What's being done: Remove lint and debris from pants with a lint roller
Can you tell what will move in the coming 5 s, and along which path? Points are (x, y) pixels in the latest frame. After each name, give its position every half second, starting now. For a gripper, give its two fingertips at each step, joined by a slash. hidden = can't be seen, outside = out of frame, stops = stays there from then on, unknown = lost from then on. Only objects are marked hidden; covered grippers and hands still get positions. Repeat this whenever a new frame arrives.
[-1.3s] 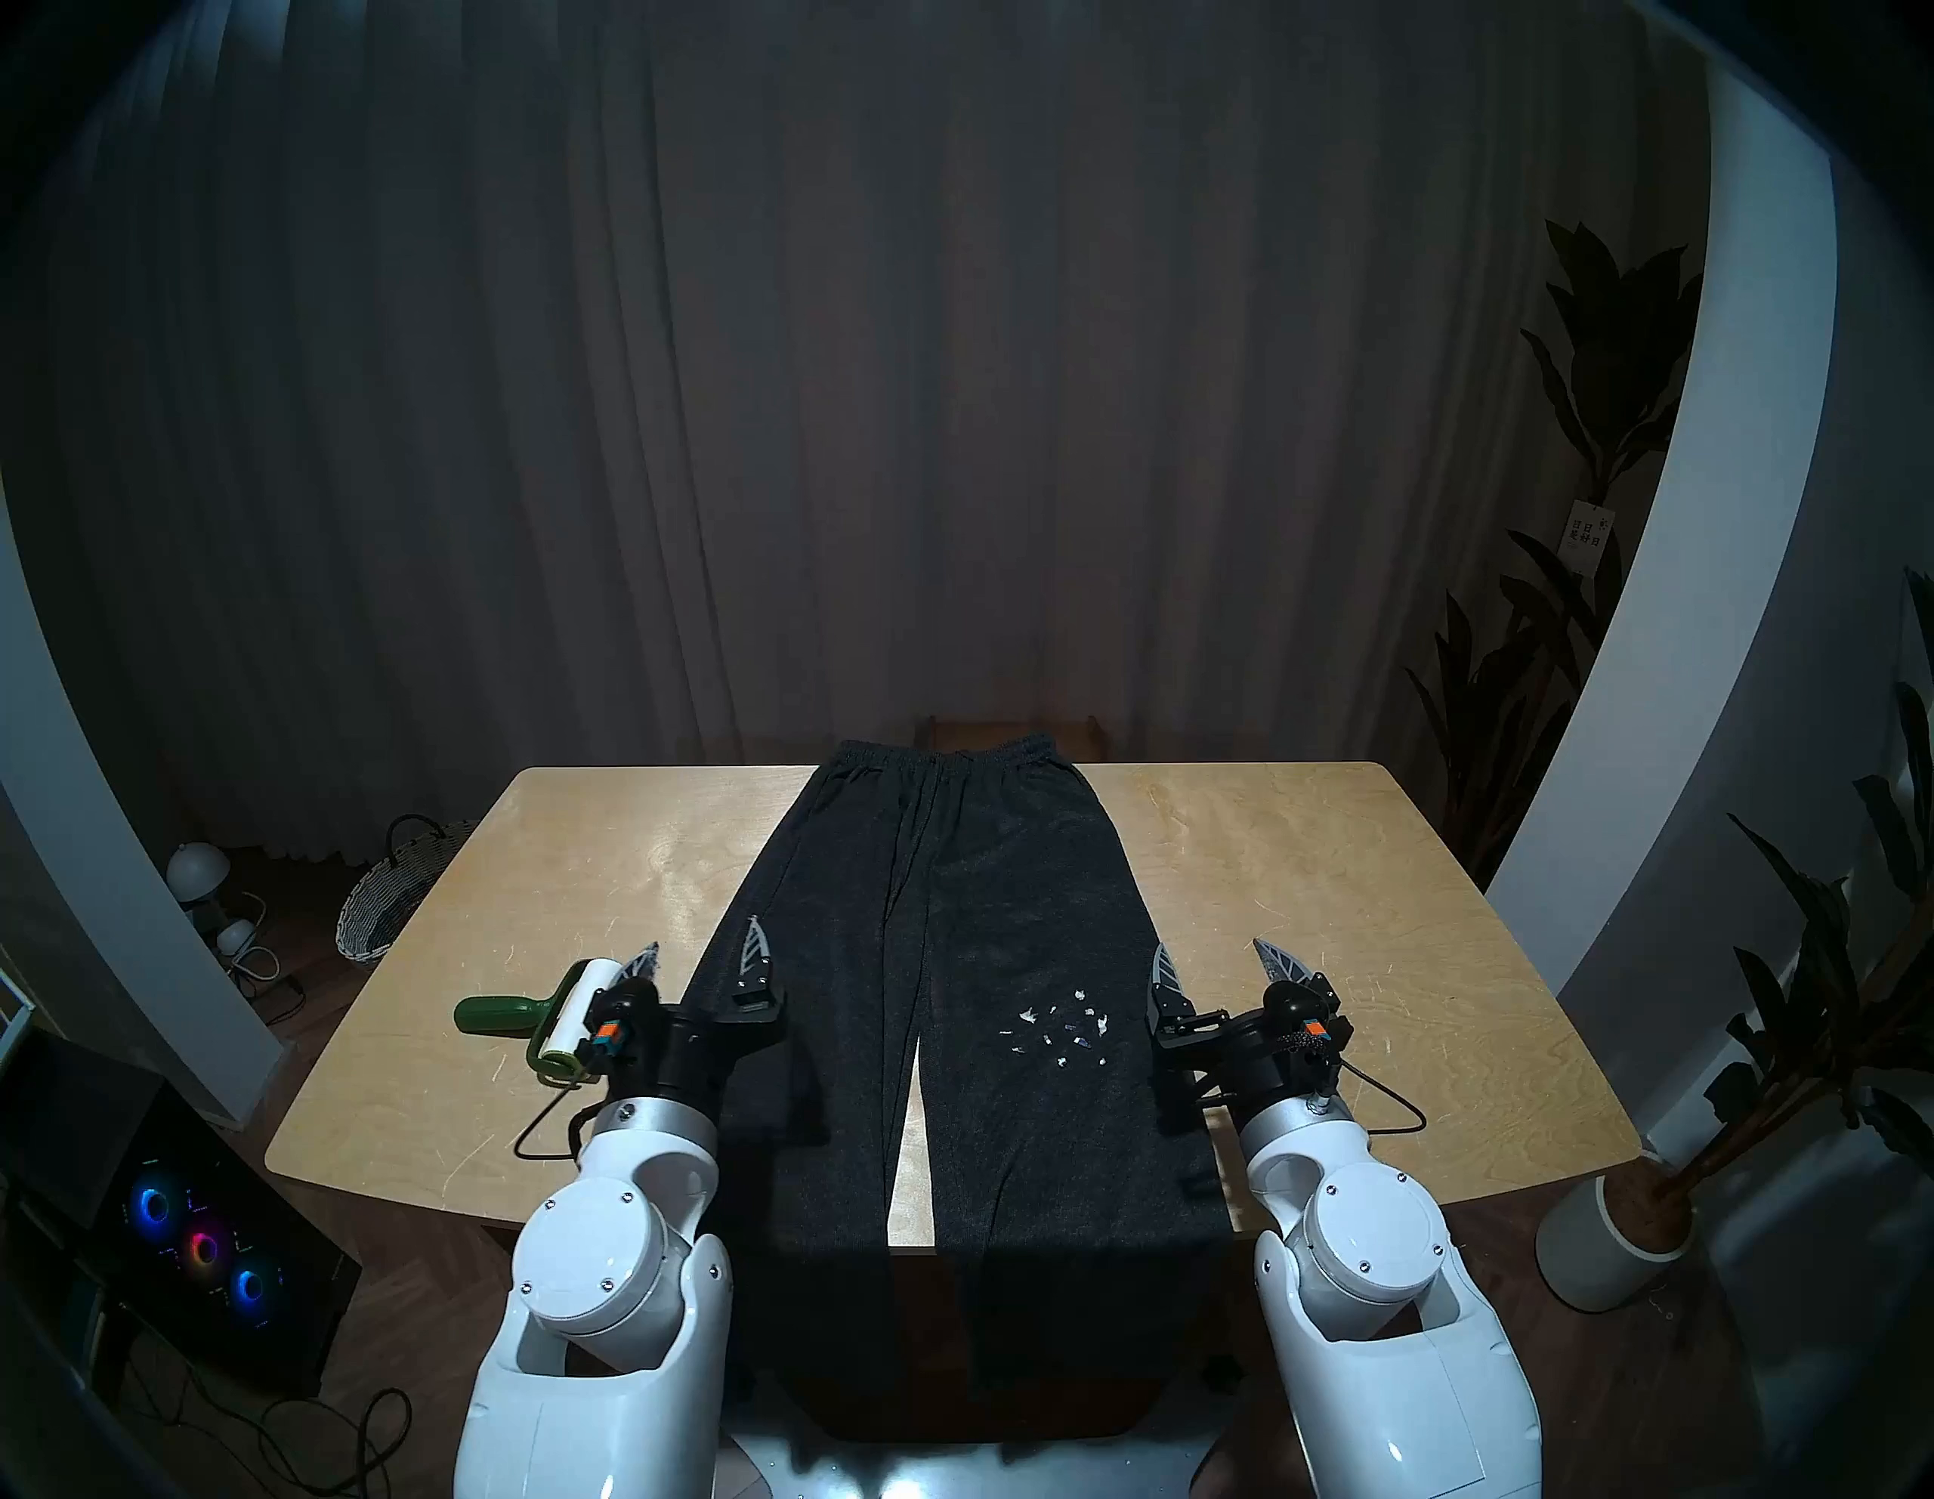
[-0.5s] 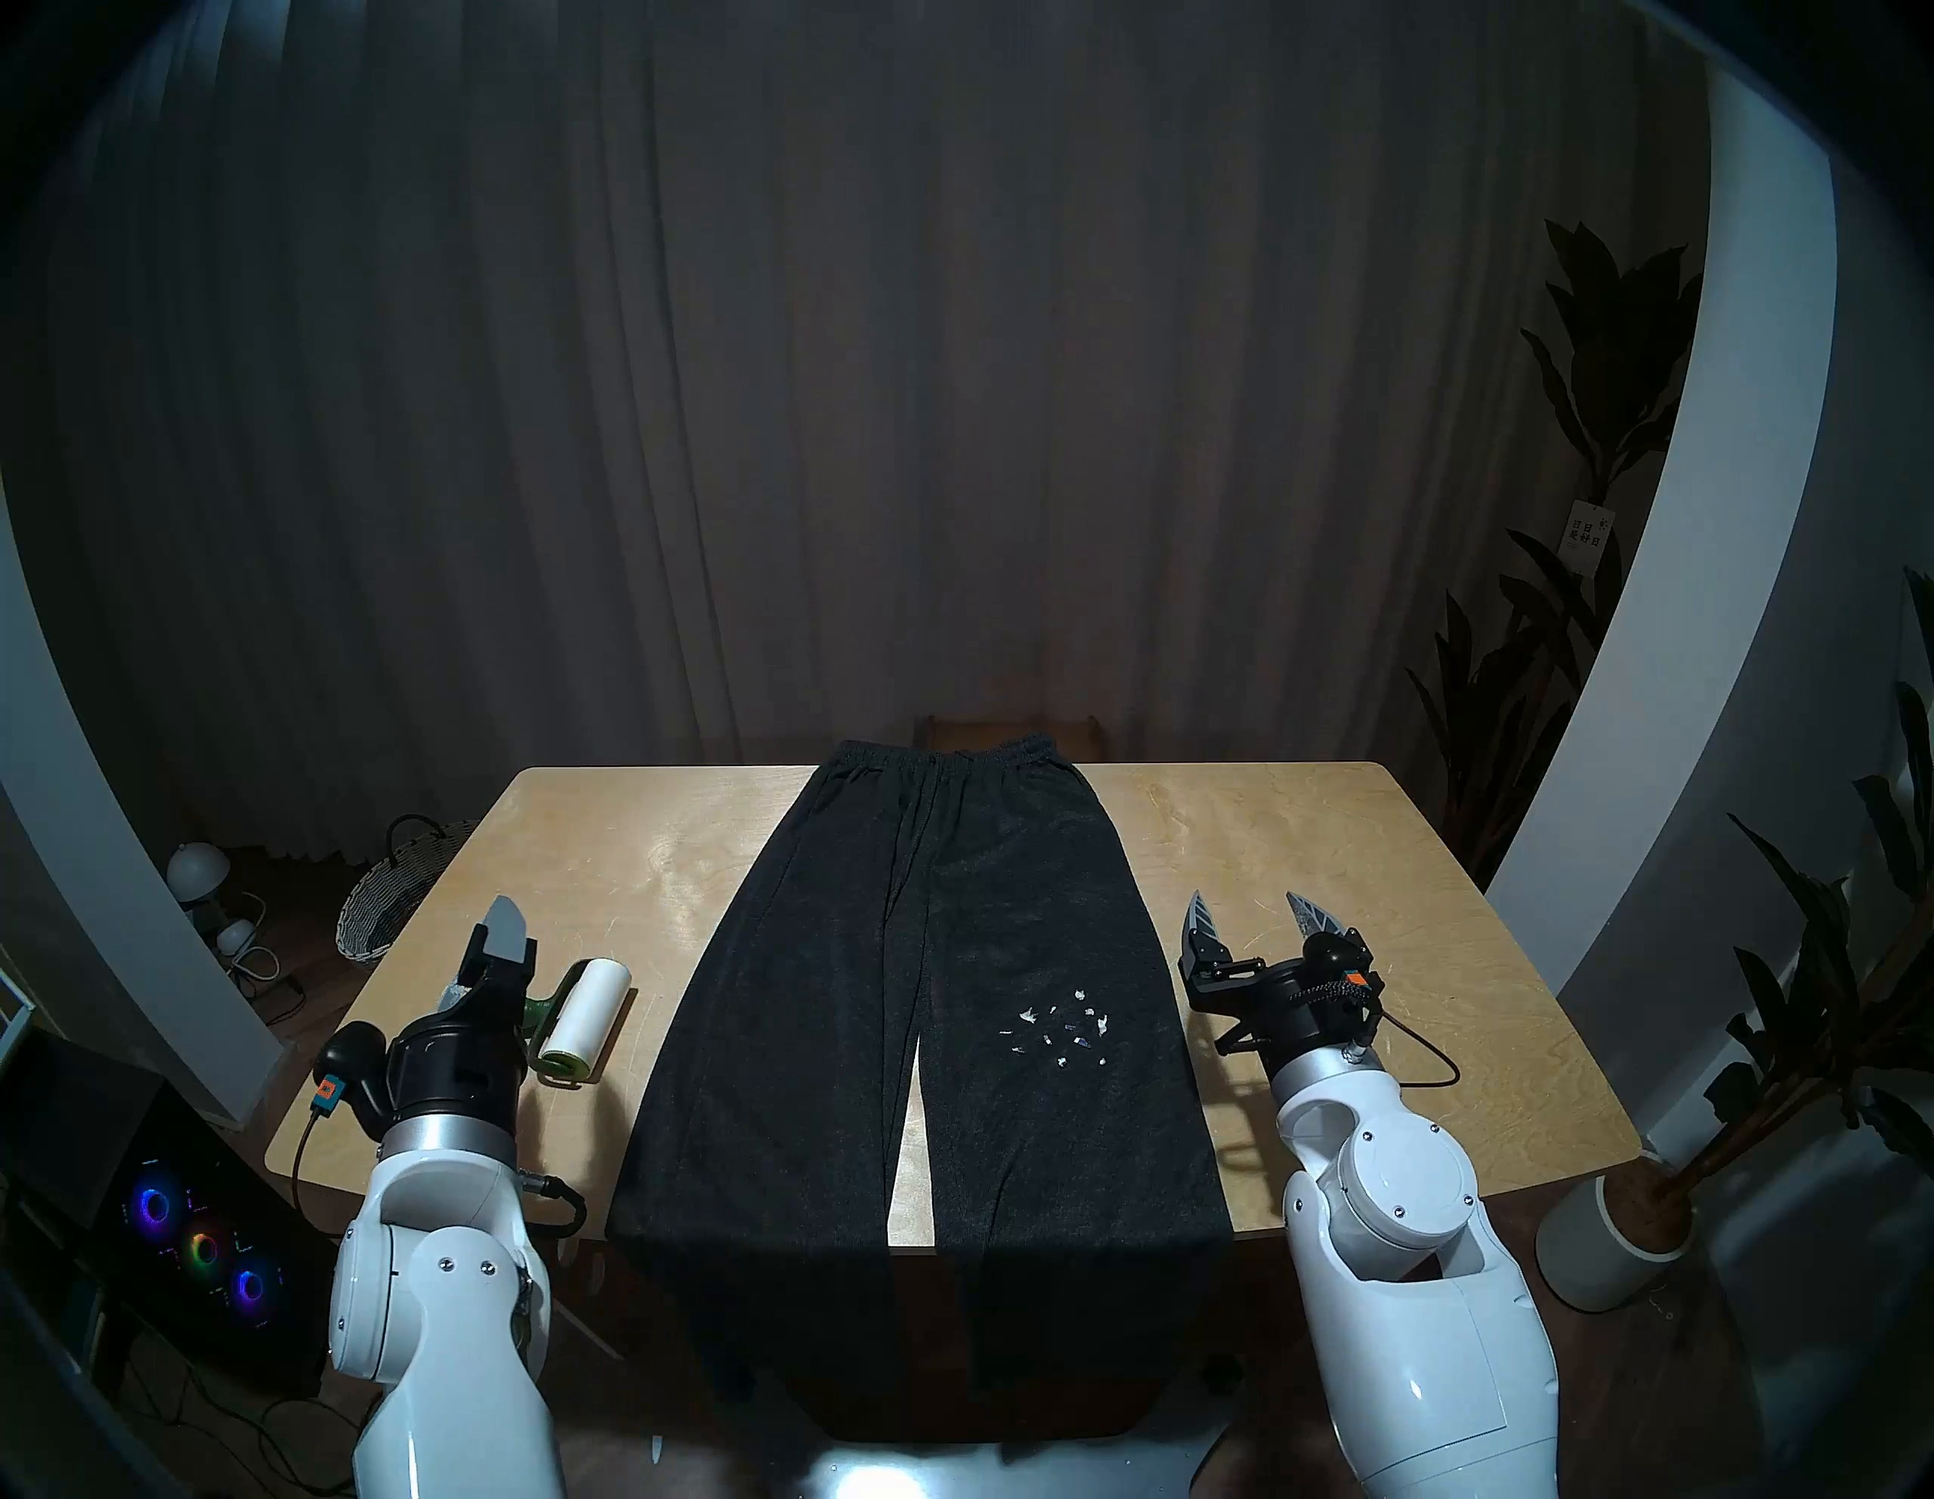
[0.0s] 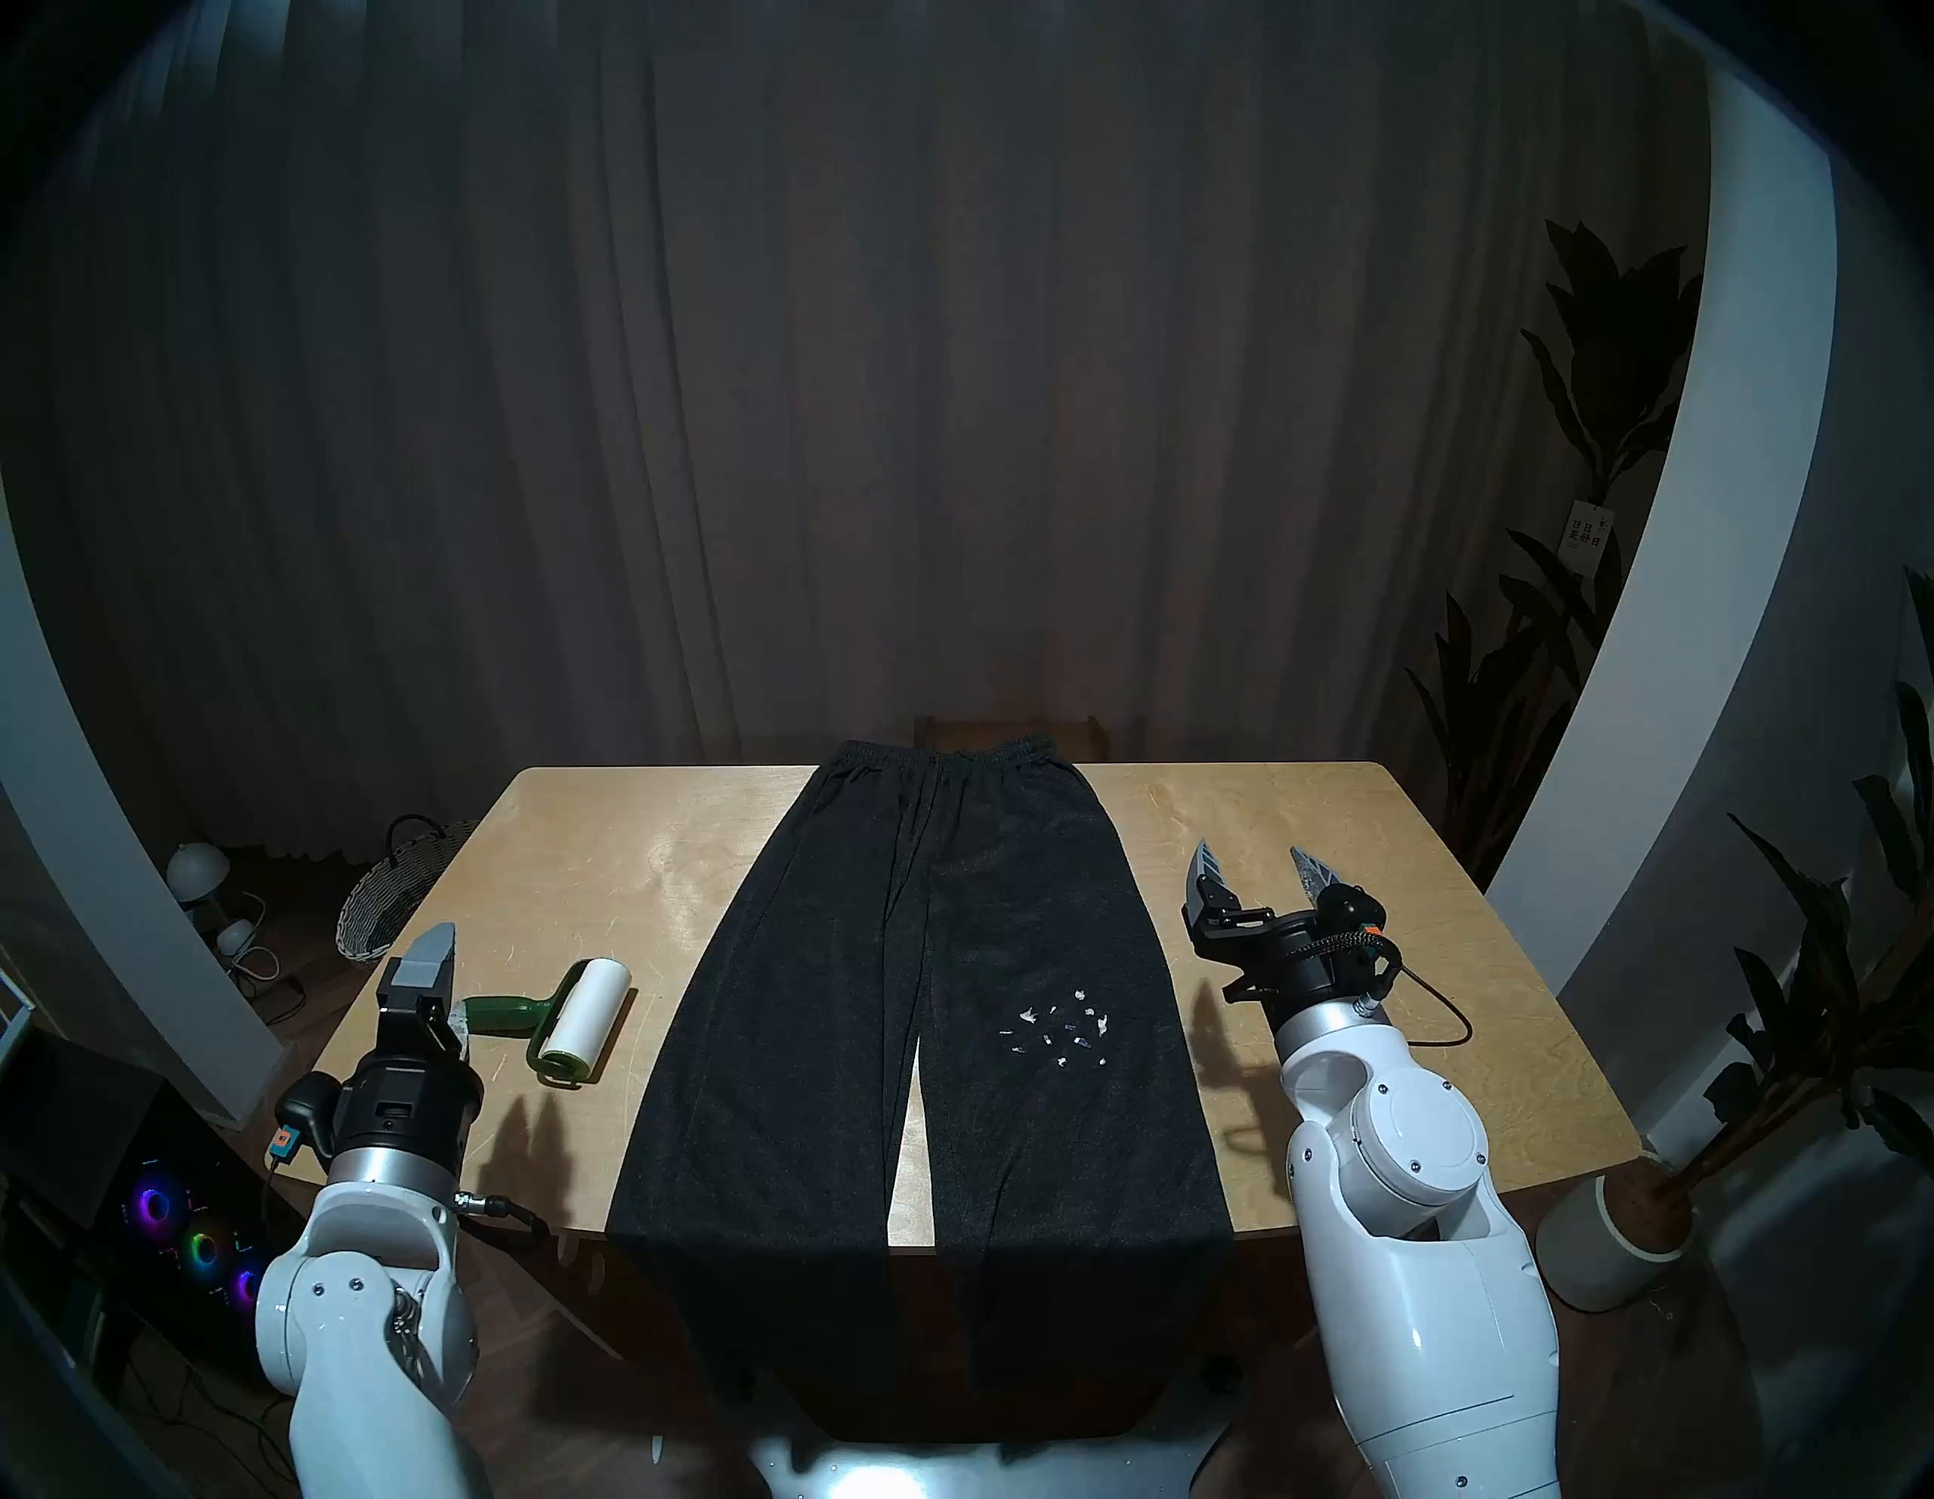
robot's left gripper: (462, 1001)/(452, 929) (498, 1032)/(465, 963) (496, 1035)/(467, 965) (500, 1071)/(479, 1000) (506, 1058)/(490, 987) (472, 1074)/(427, 1004) (503, 1067)/(481, 989) (512, 1056)/(502, 978) (524, 1033)/(518, 957) (534, 1011)/(526, 937) (538, 1004)/(528, 935)
robot's right gripper: (1286, 850)/(1201, 843) (1272, 850)/(1191, 840) (1249, 850)/(1170, 841) (1246, 840)/(1168, 833) (1256, 842)/(1177, 835) (1258, 840)/(1179, 832) (1263, 836)/(1185, 827) stops

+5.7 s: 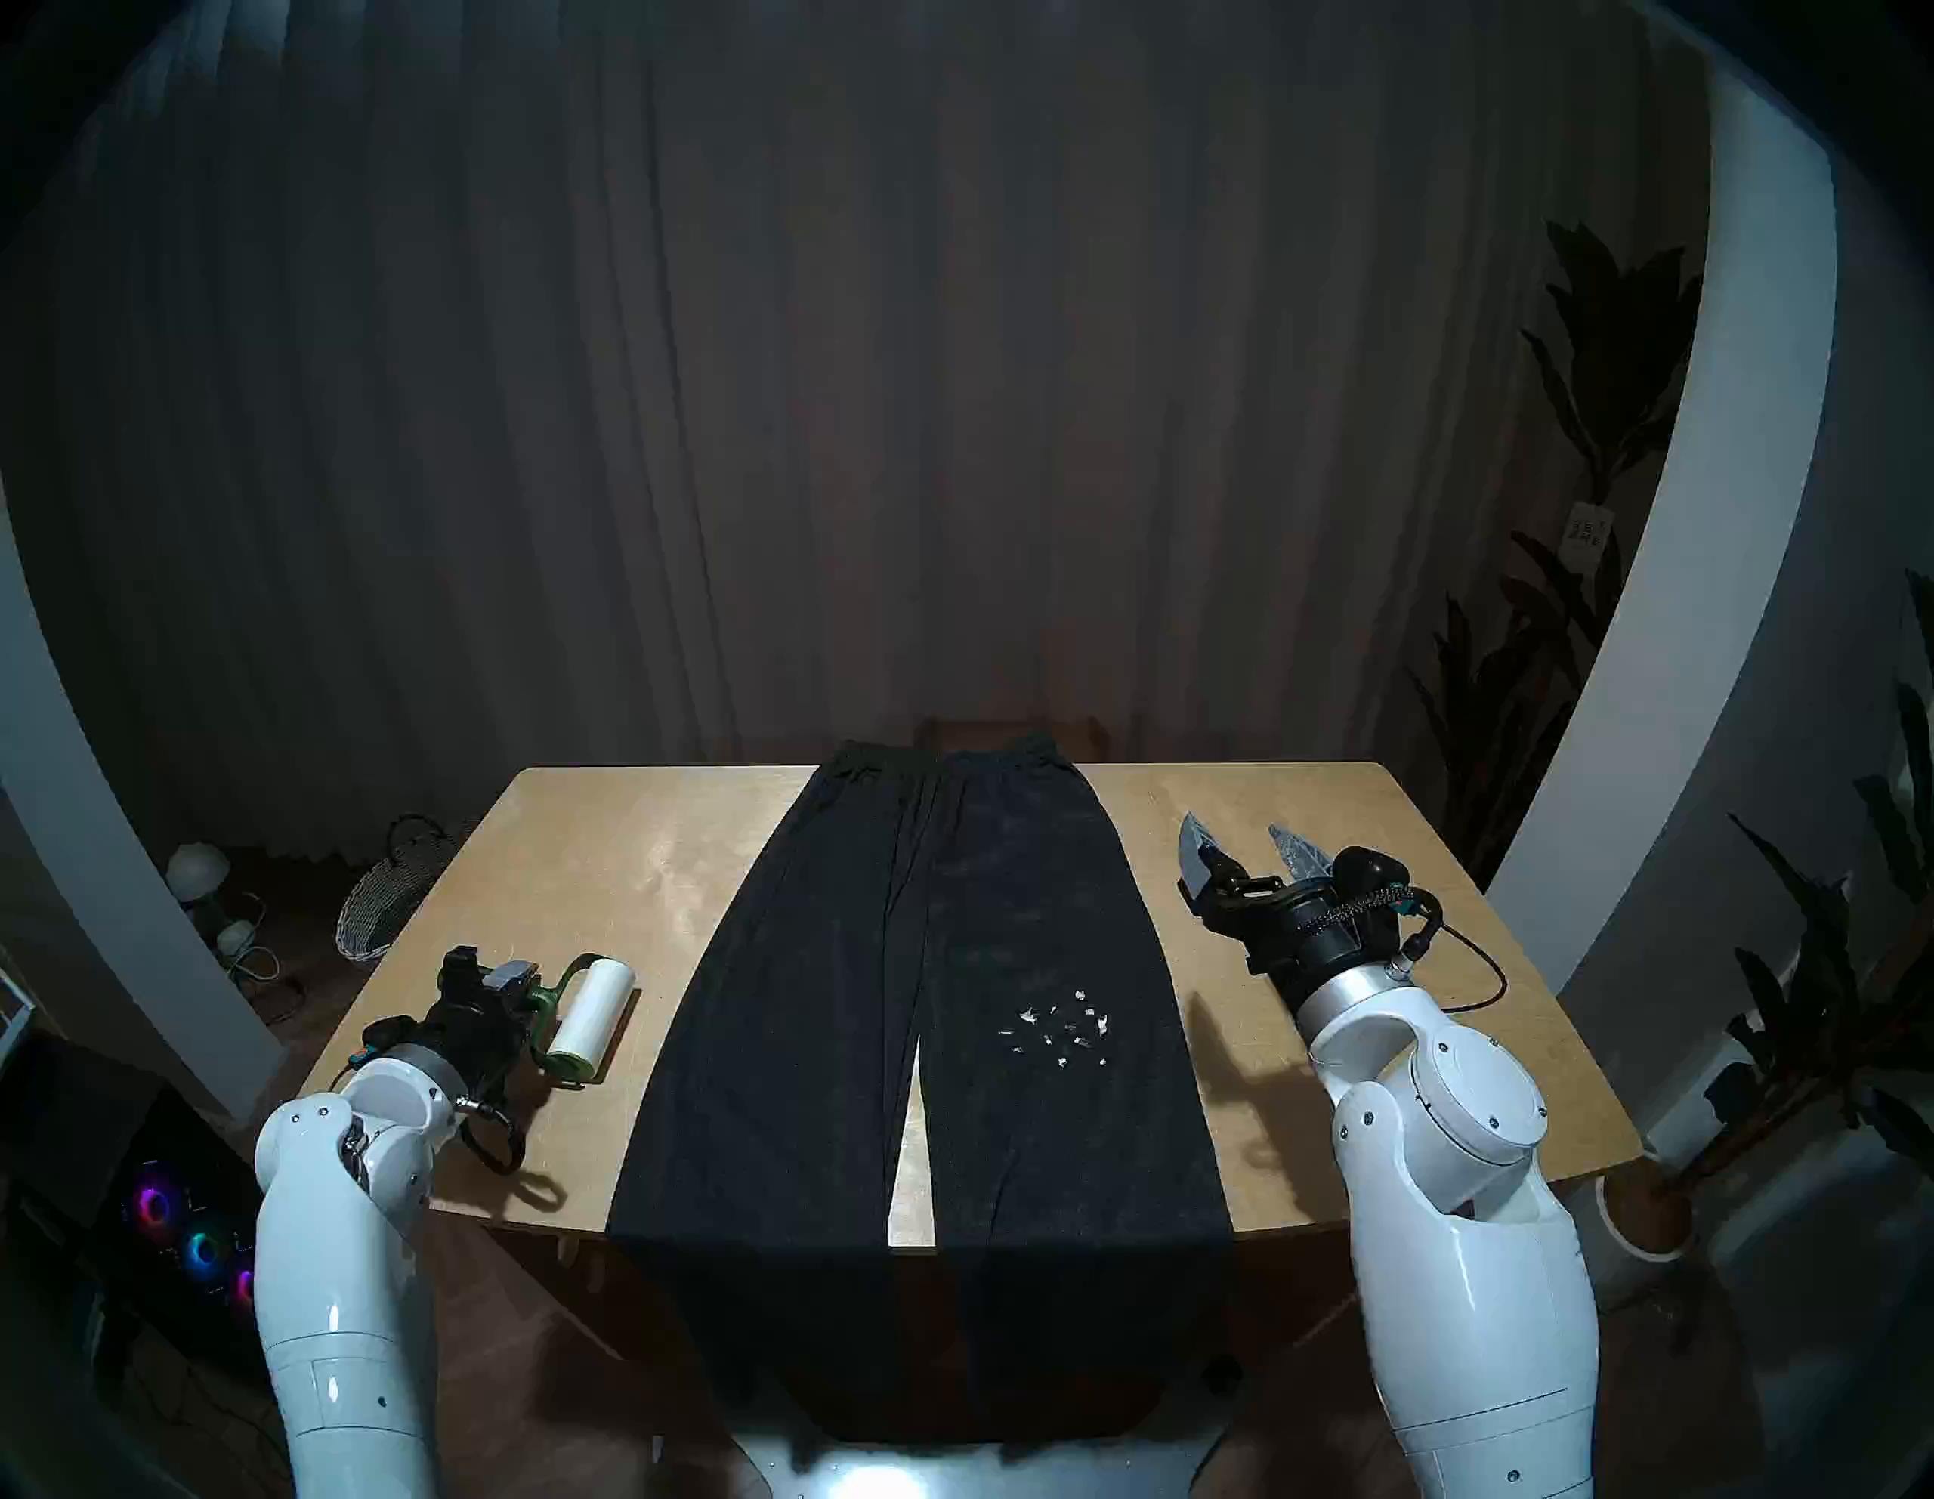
green and white lint roller: (562, 1015) (535, 967) (580, 901) (713, 910) (840, 931) (916, 952) (967, 955) (982, 926) (997, 907) (1014, 930) (1050, 963)
robot's left gripper: (541, 982)/(538, 964) (517, 952)/(514, 943) (560, 874)/(557, 865) (694, 880)/(692, 871) (820, 899)/(821, 890) (894, 916)/(897, 908) (949, 921)/(954, 914) (975, 881)/(980, 874) (959, 884)/(962, 876) (979, 902)/(982, 894) (1023, 937)/(1027, 929)
robot's right gripper: (1265, 828)/(1187, 817) (1266, 829)/(1189, 817) (1277, 844)/(1200, 837) (1267, 912)/(1193, 935) (1263, 920)/(1198, 958) (1256, 897)/(1194, 940) (1245, 884)/(1184, 931) (1211, 920)/(1152, 973) (1209, 910)/(1151, 965) (1203, 928)/(1148, 985) (1200, 928)/(1148, 986)

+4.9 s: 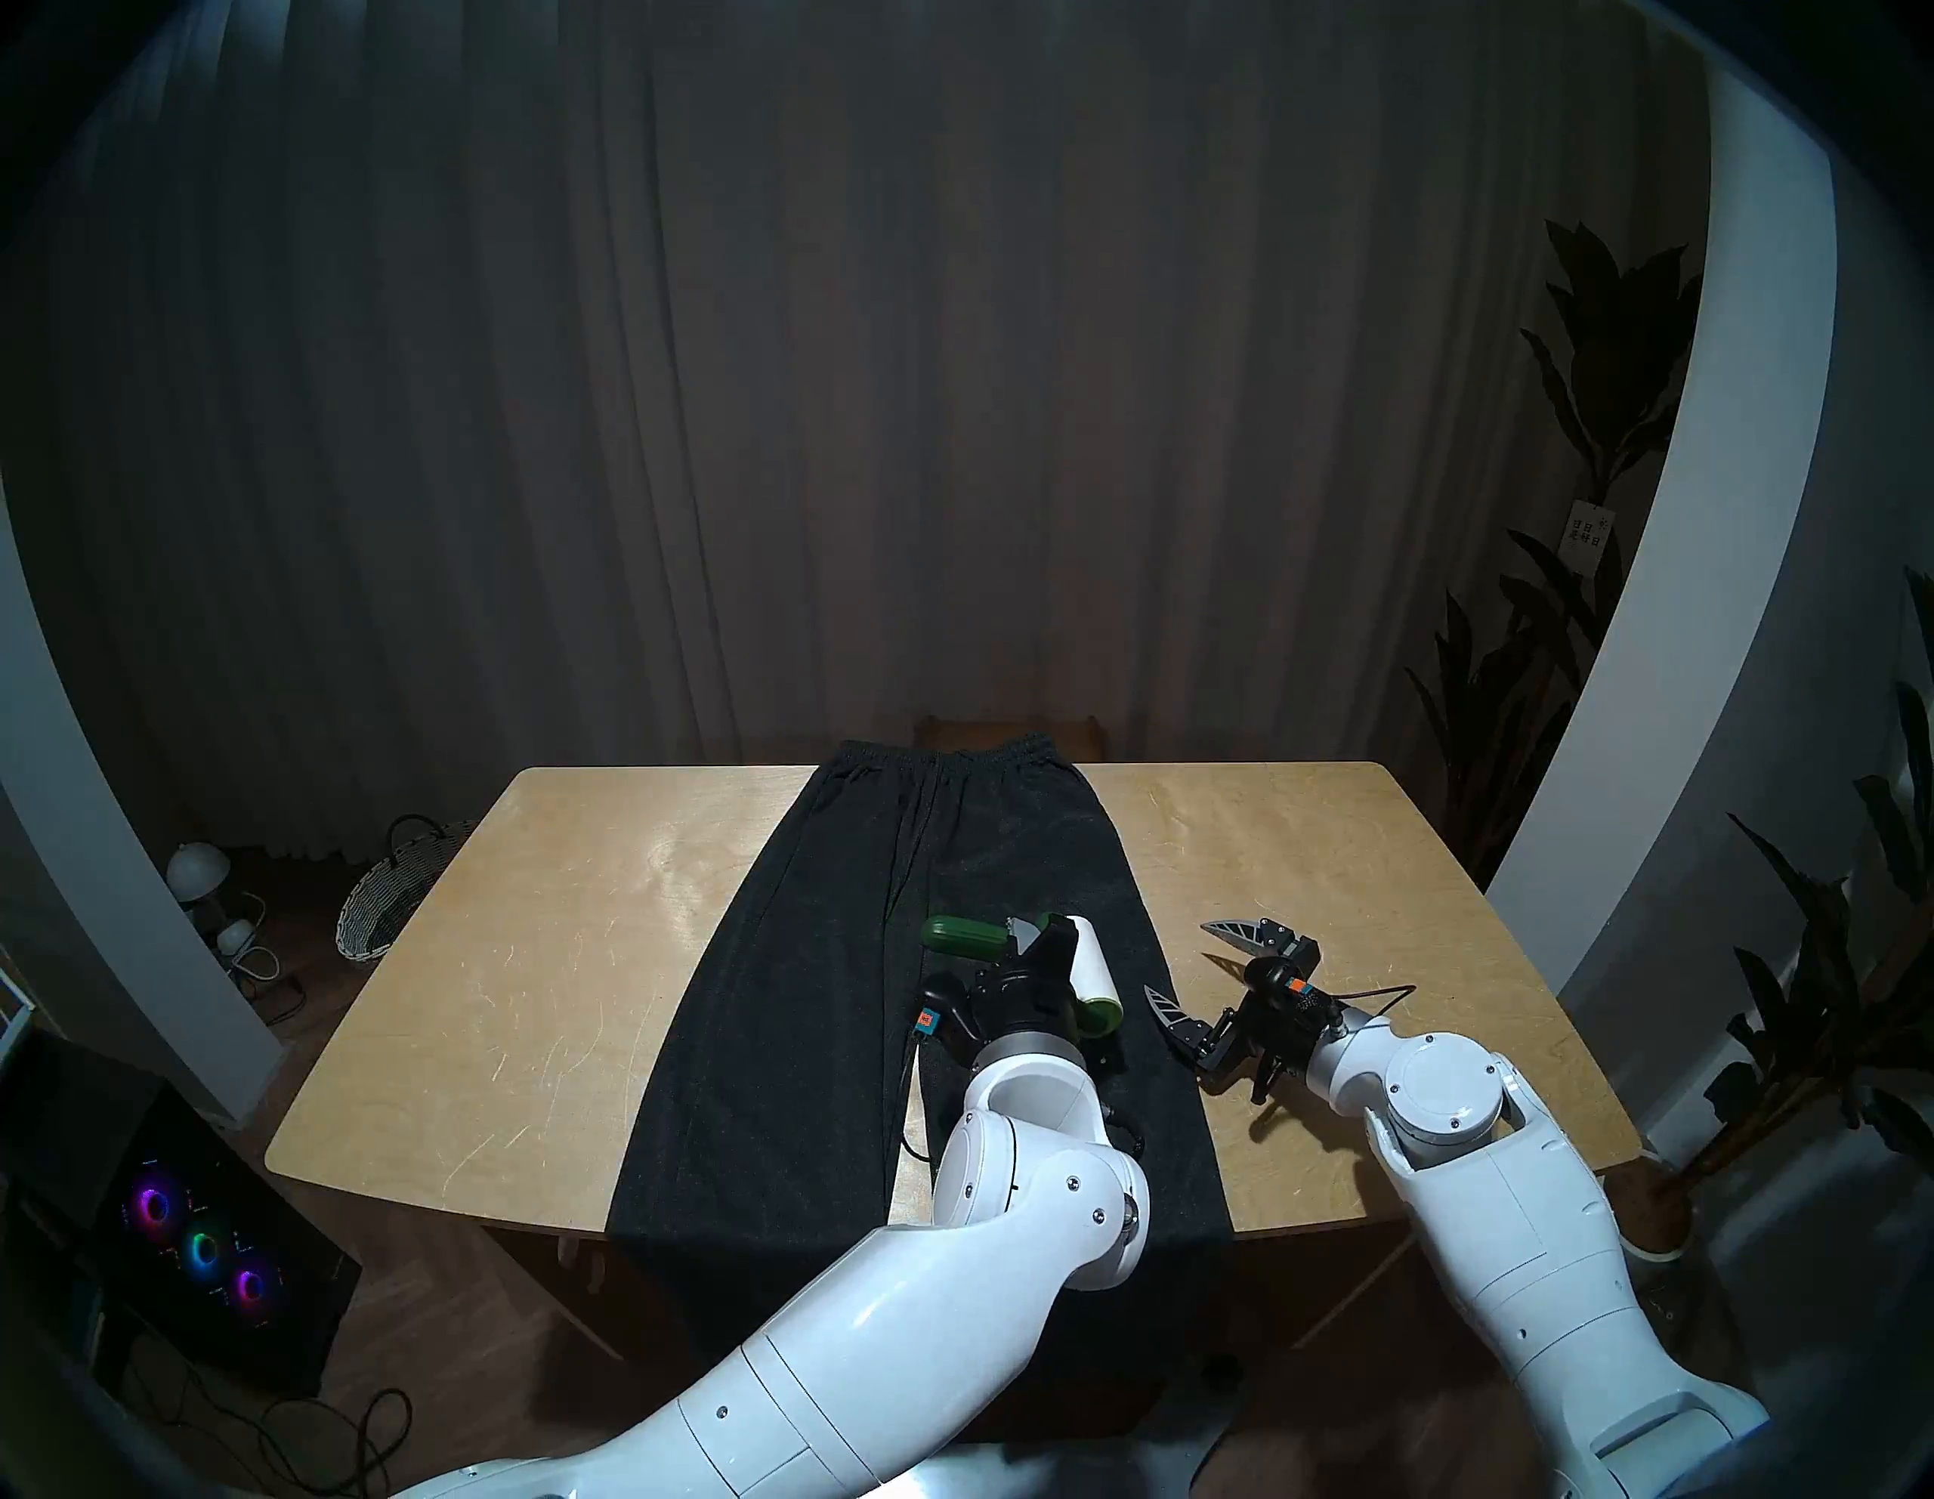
green and white lint roller: (1046, 961) (1066, 970) (1086, 979) (1092, 983) (1088, 985) (1081, 987) (1079, 986) (1072, 985) (1062, 988) (1053, 988) (1030, 988)
robot's left gripper: (1015, 933)/(1020, 925) (1049, 943)/(1054, 936) (1065, 946)/(1071, 939) (1077, 956)/(1083, 950) (1066, 956)/(1073, 951) (1050, 962)/(1057, 958) (1059, 958)/(1067, 955) (1051, 958)/(1060, 955) (1042, 965)/(1051, 962) (1045, 963)/(1054, 962) (1025, 965)/(1032, 965)

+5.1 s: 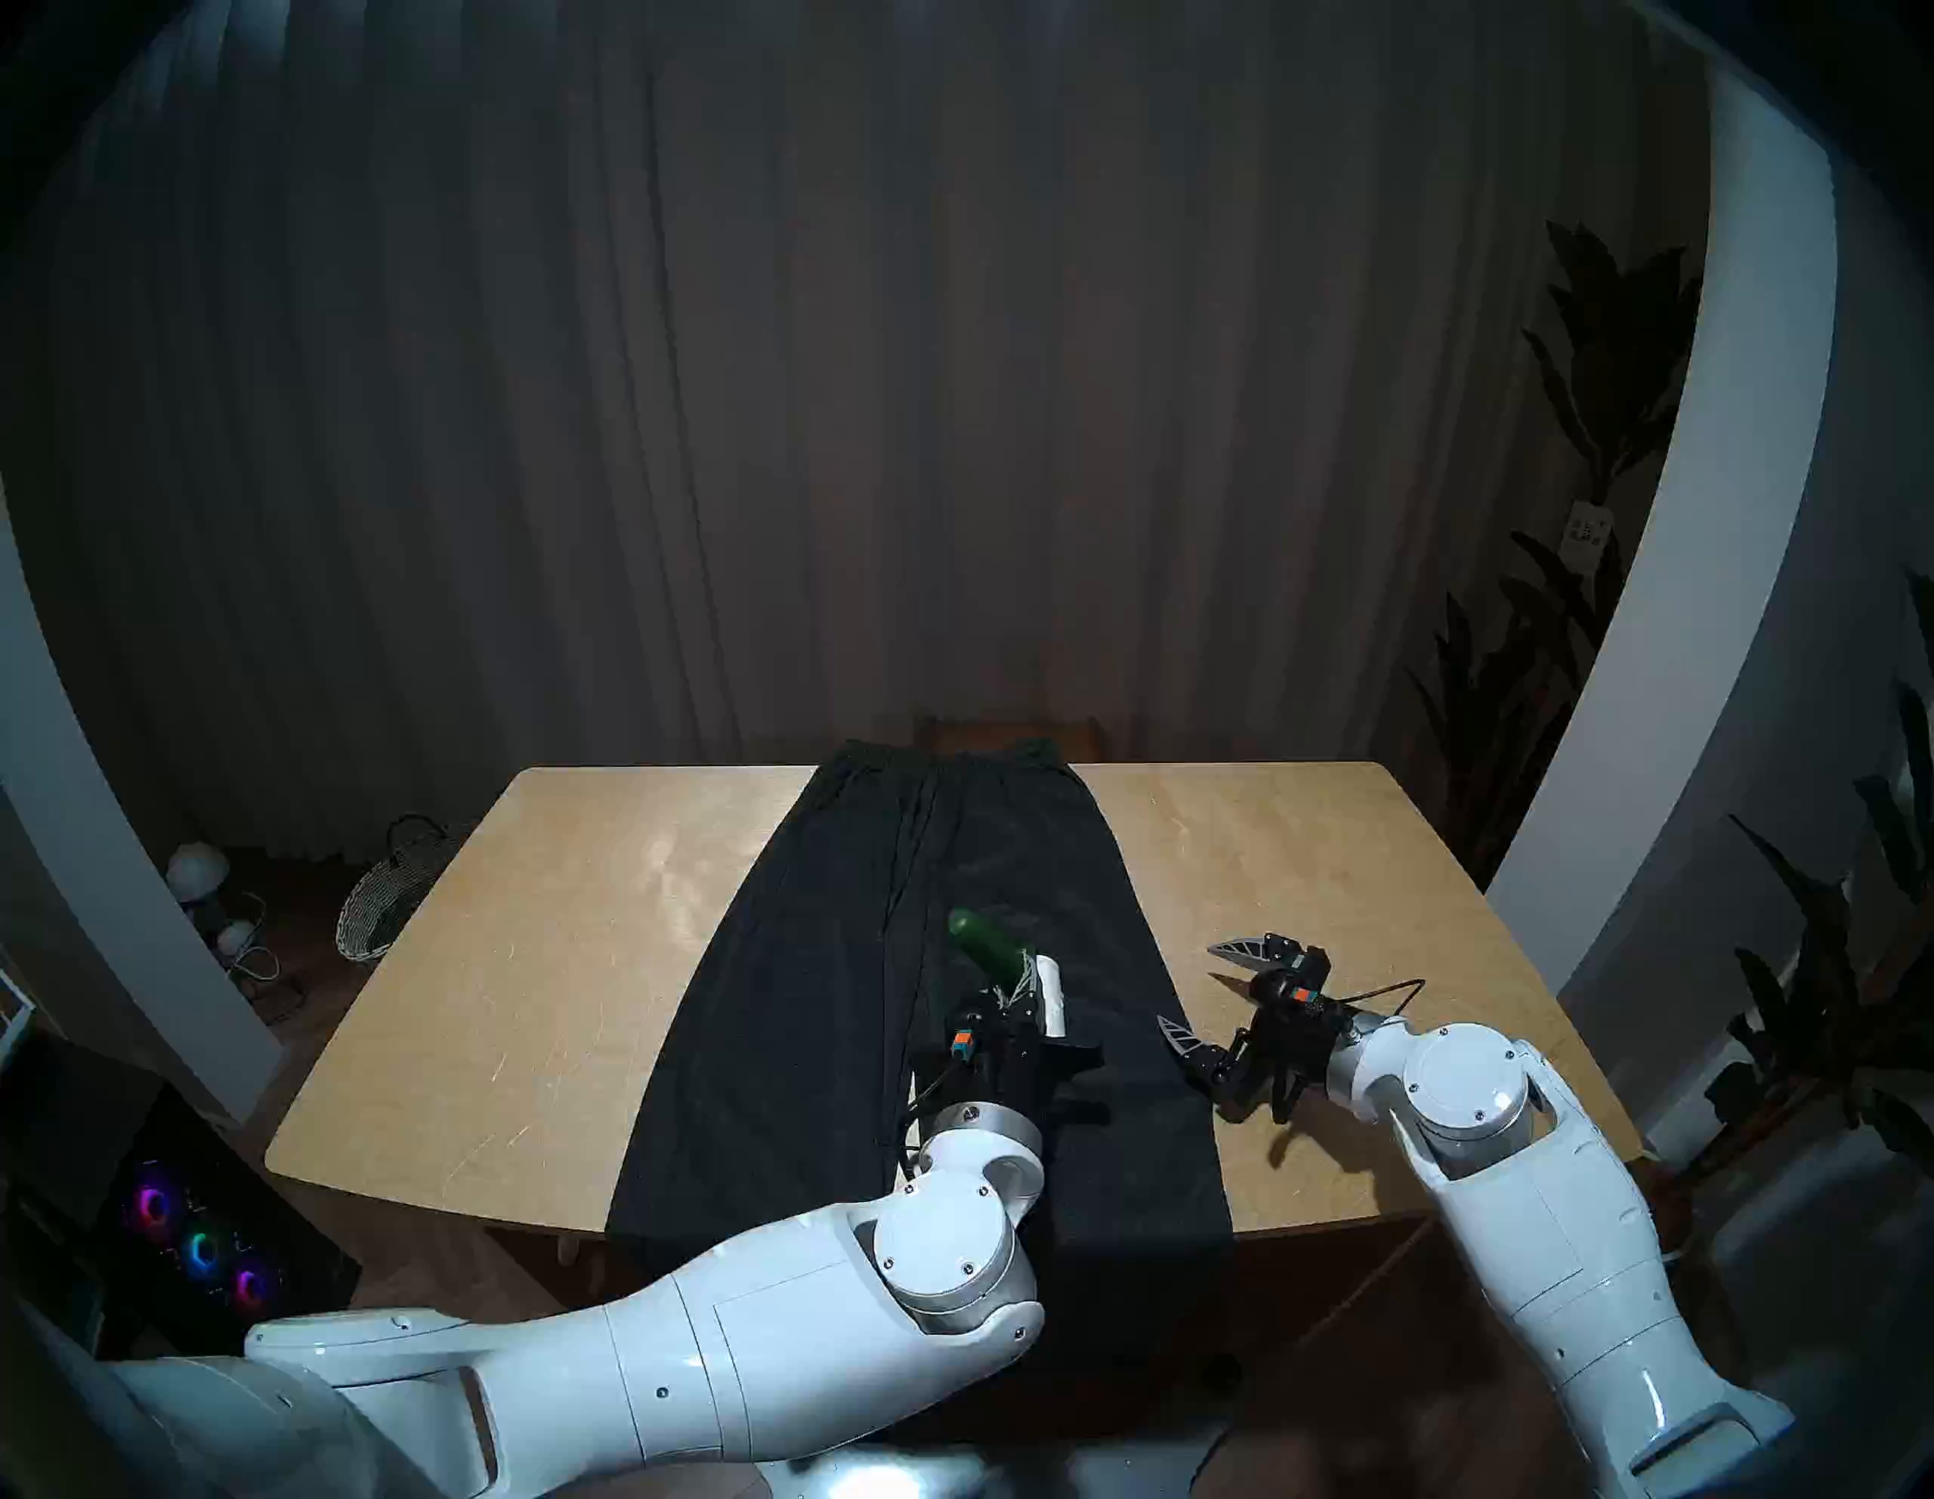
green and white lint roller: (1024, 988) (1003, 985) (973, 985) (956, 979) (942, 970) (933, 949) (901, 927) (822, 876) (711, 806) (624, 847) (532, 886)
robot's left gripper: (1019, 965)/(1027, 965) (997, 966)/(1003, 965) (970, 965)/(976, 965) (934, 965)/(941, 965) (925, 964)/(930, 963) (954, 925)/(959, 925) (906, 919)/(910, 919) (838, 825)/(842, 823) (695, 762)/(697, 758) (608, 826)/(609, 822) (508, 879)/(510, 875)
robot's right gripper: (1205, 954)/(1158, 1019) (1204, 950)/(1157, 1014) (1199, 940)/(1153, 1005) (1198, 935)/(1152, 1001) (1202, 930)/(1156, 995) (1204, 926)/(1158, 990) (1204, 925)/(1158, 990) (1232, 929)/(1181, 987) (1229, 920)/(1172, 973) (1232, 853)/(1169, 903) (1226, 815)/(1160, 863)

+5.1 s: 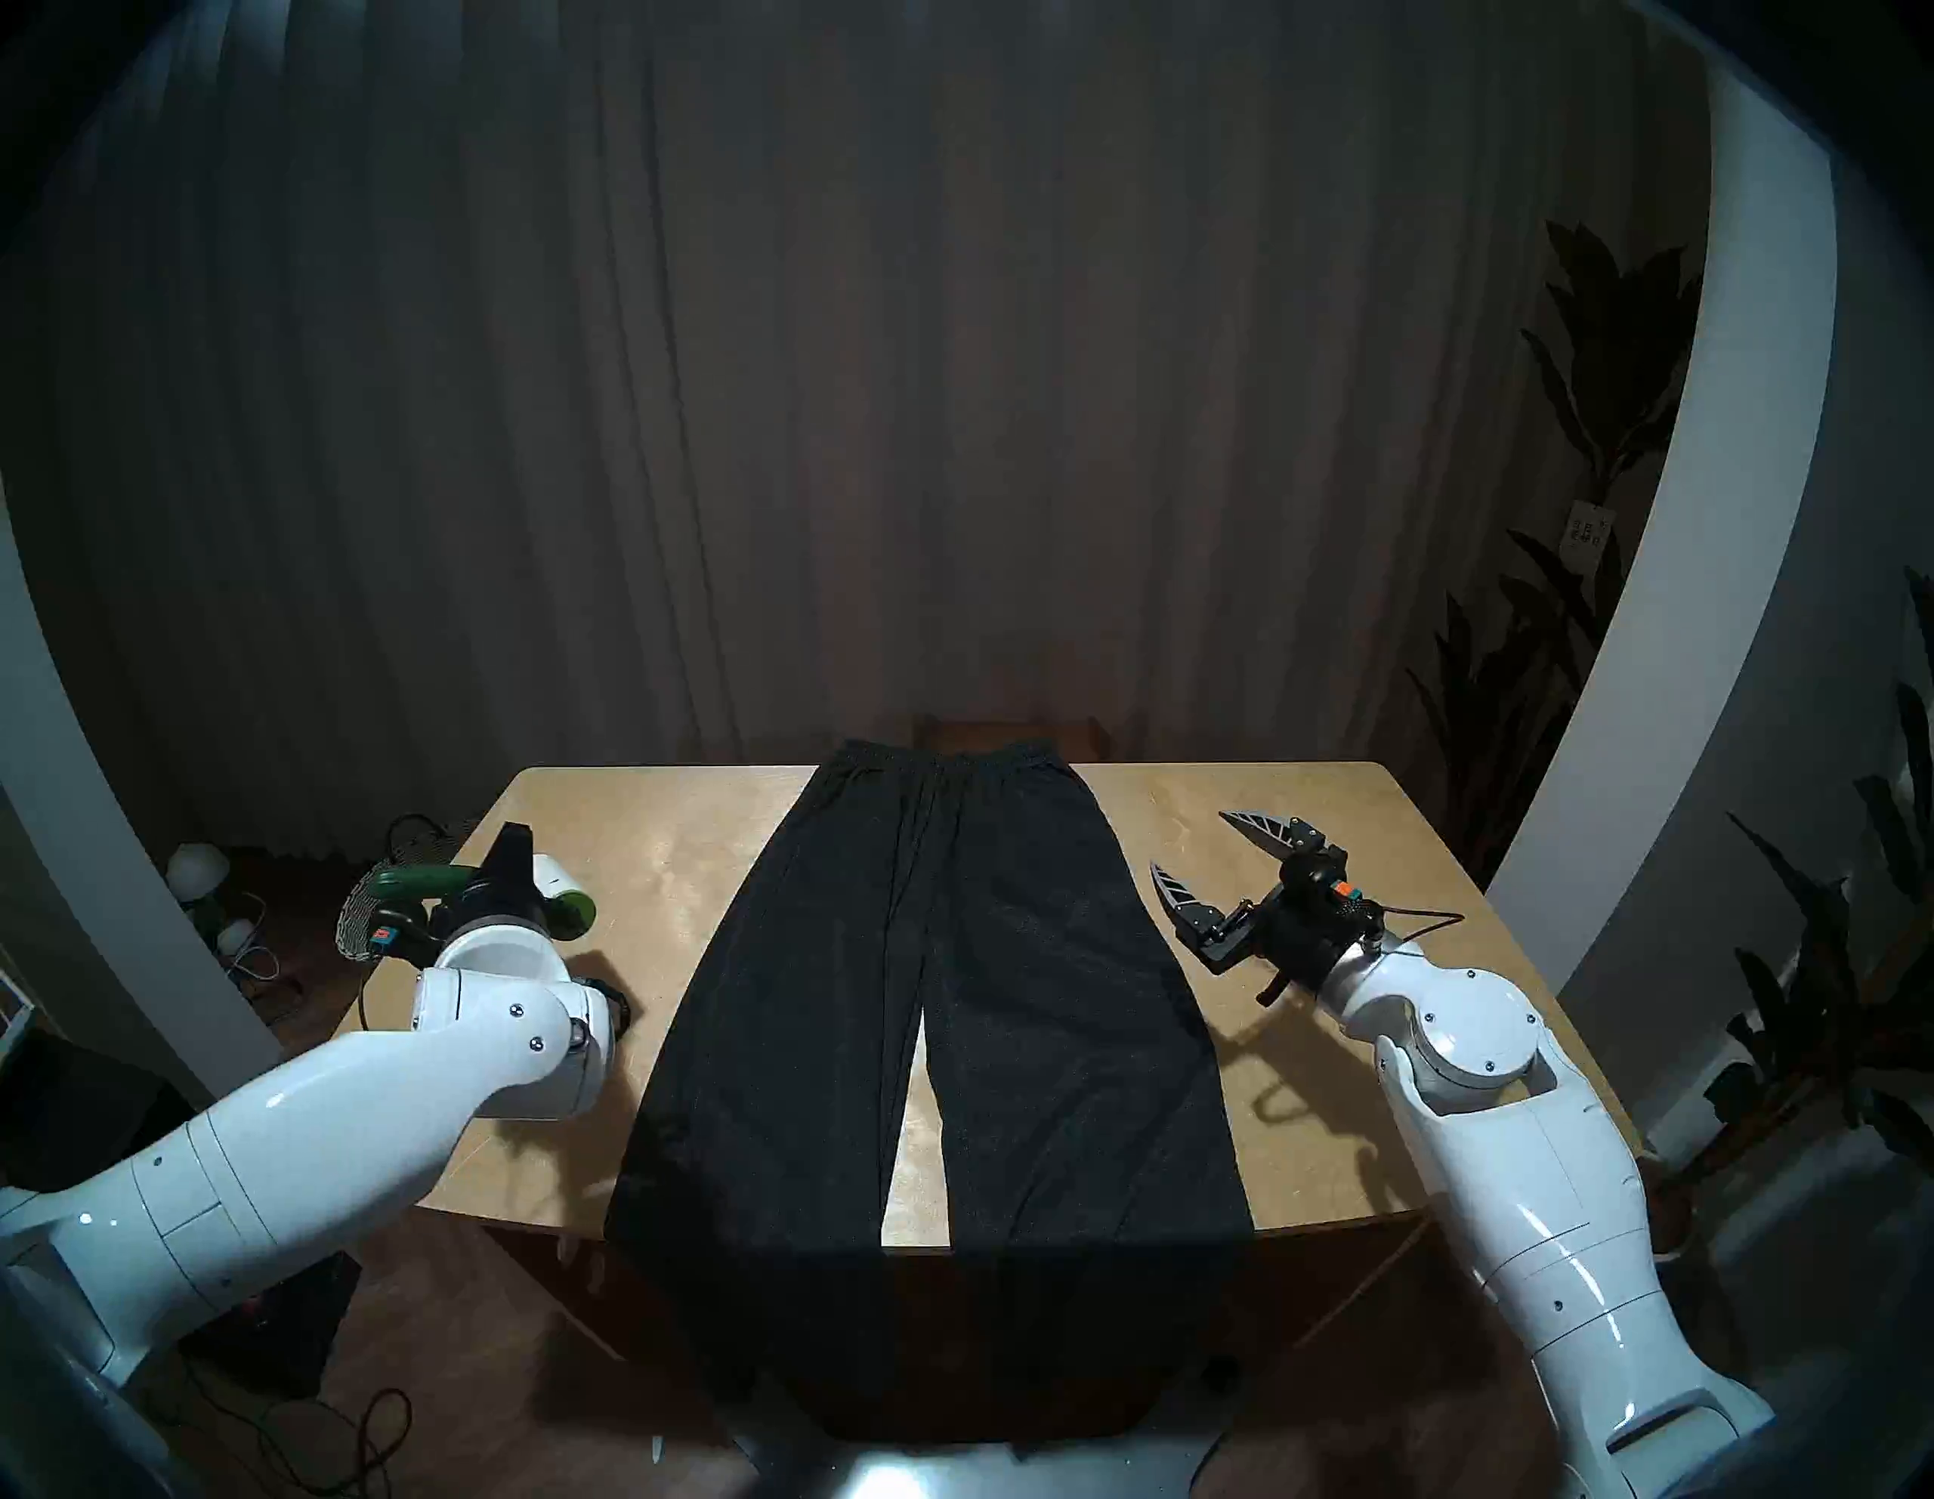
green and white lint roller: (514, 892) (495, 878) (483, 866) (494, 859) (485, 860) (476, 851) (488, 833) (513, 811) (528, 804) (529, 814) (524, 831)
robot's left gripper: (491, 877)/(493, 872) (442, 867)/(443, 862) (468, 855)/(469, 850) (491, 846)/(492, 842) (477, 850)/(478, 845) (471, 840)/(471, 835) (486, 823)/(486, 819) (523, 800)/(523, 795) (540, 783)/(539, 778) (530, 792)/(529, 787) (530, 794)/(530, 791)
robot's right gripper: (1218, 815)/(1152, 863) (1172, 818)/(1105, 866) (1160, 818)/(1092, 864) (1174, 812)/(1104, 854) (1181, 807)/(1110, 847) (1177, 804)/(1104, 842) (1170, 802)/(1097, 838) (1177, 796)/(1102, 831) (1193, 790)/(1116, 822) stops

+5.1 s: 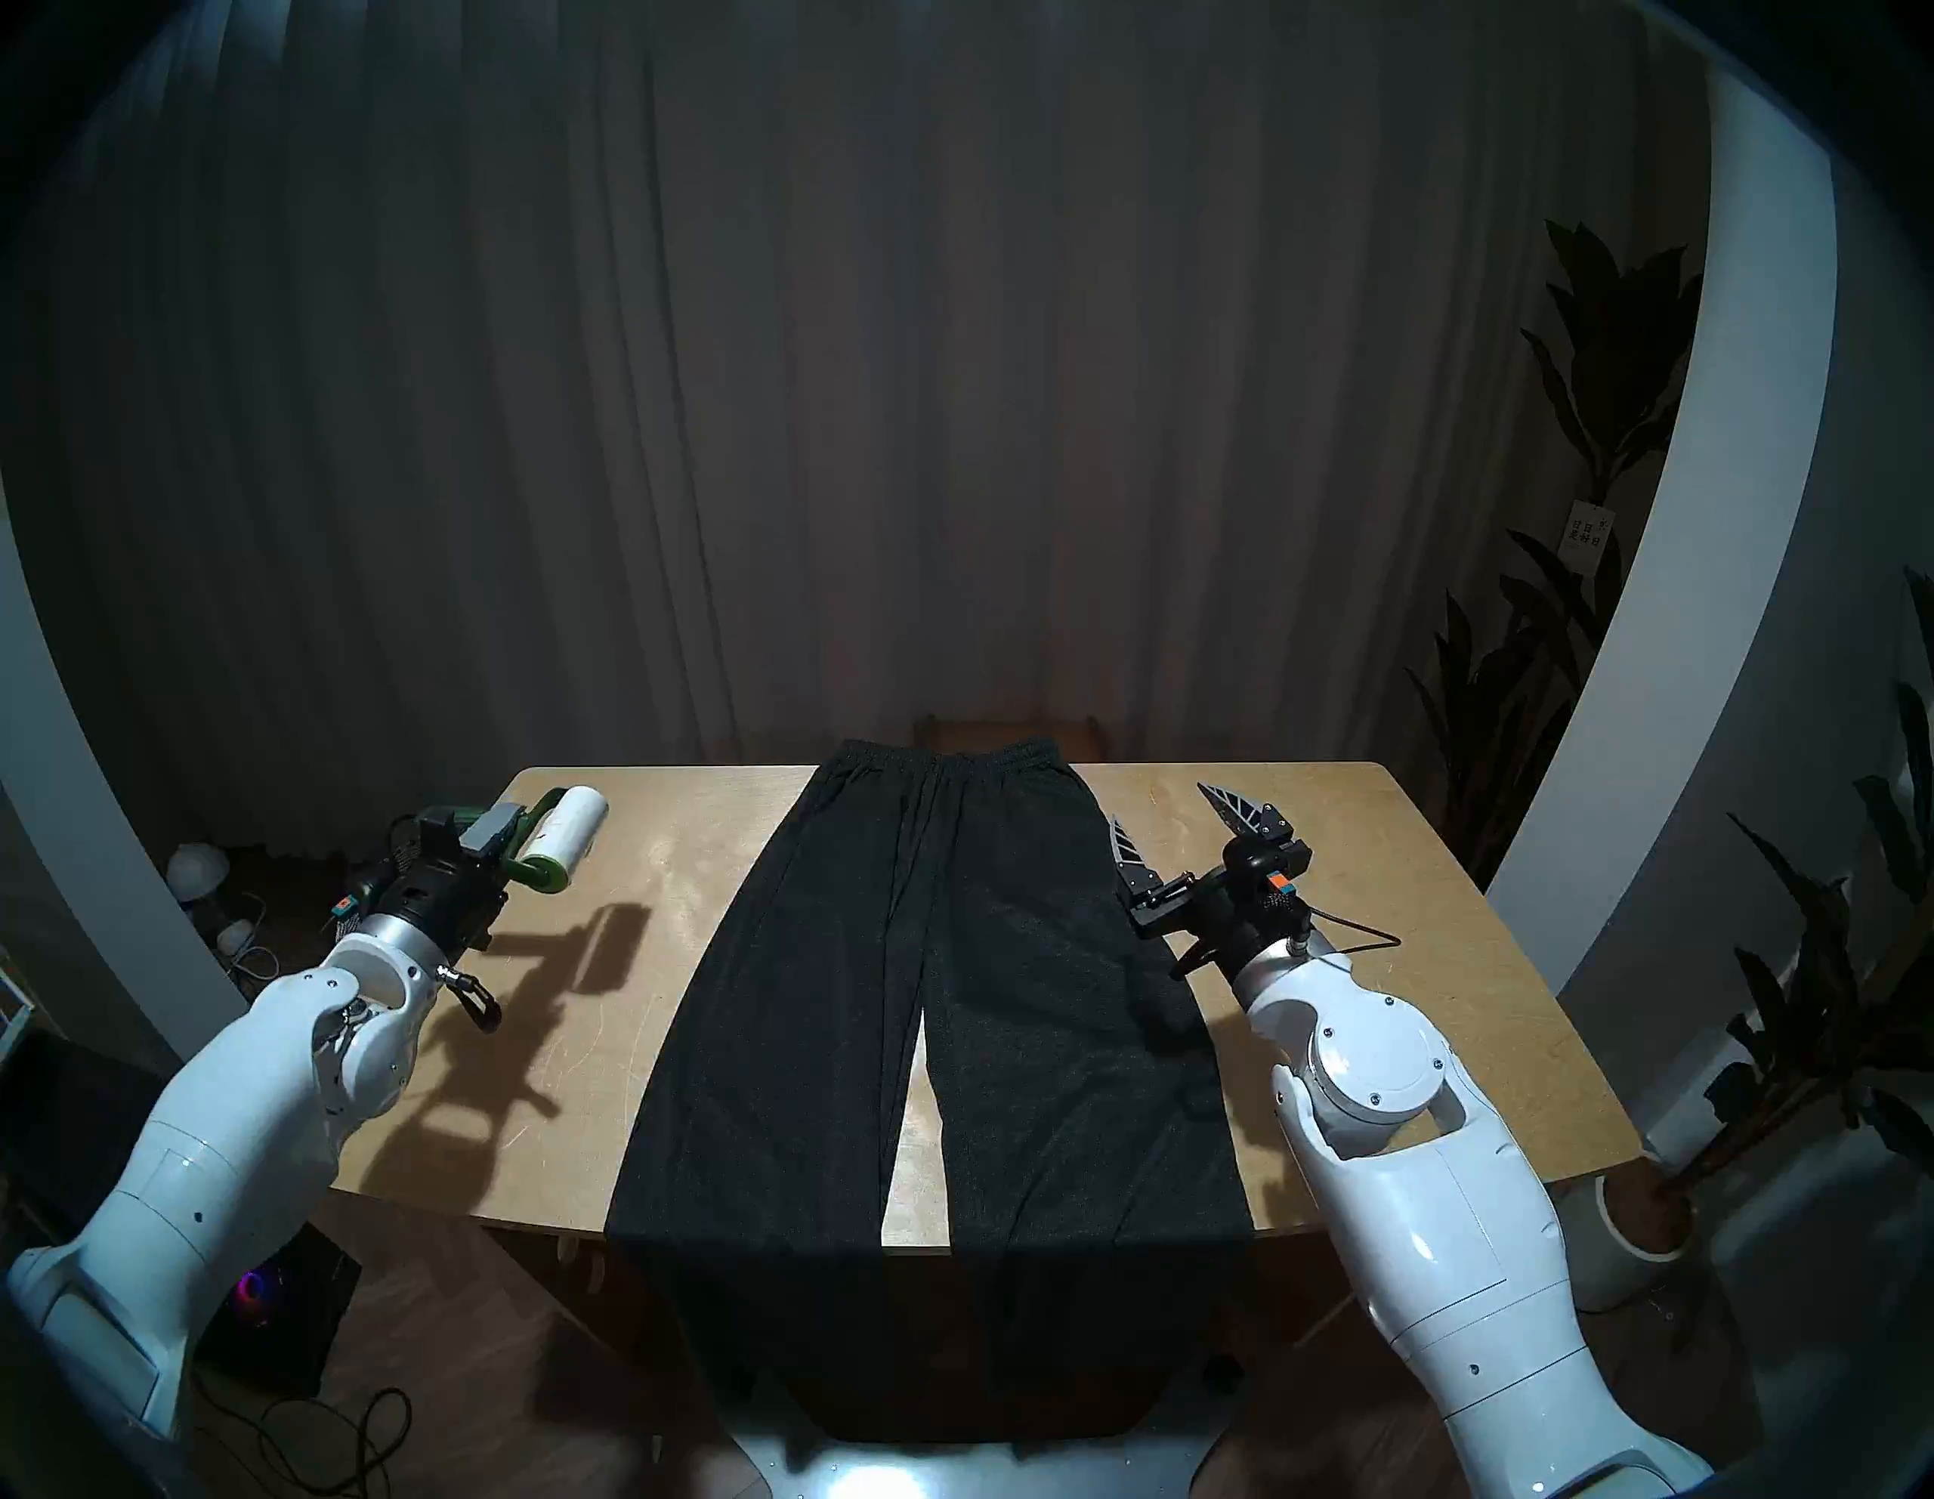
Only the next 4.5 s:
green and white lint roller: (523, 834) (543, 872) (548, 889) (554, 890) (559, 898) (557, 913) (554, 921) (553, 922) (560, 938) (569, 947)
robot's left gripper: (525, 809)/(525, 806) (539, 851)/(538, 847) (562, 866)/(561, 863) (561, 881)/(560, 878) (569, 883)/(567, 879) (558, 901)/(557, 897) (560, 910)/(559, 906) (560, 914)/(559, 910) (561, 918)/(560, 913) (566, 942)/(552, 890)
robot's right gripper: (1195, 786)/(1113, 817) (1209, 767)/(1126, 789) (1211, 742)/(1131, 760) (1223, 722)/(1142, 738) (1224, 720)/(1143, 738) (1228, 721)/(1146, 739) (1235, 721)/(1155, 737) stops

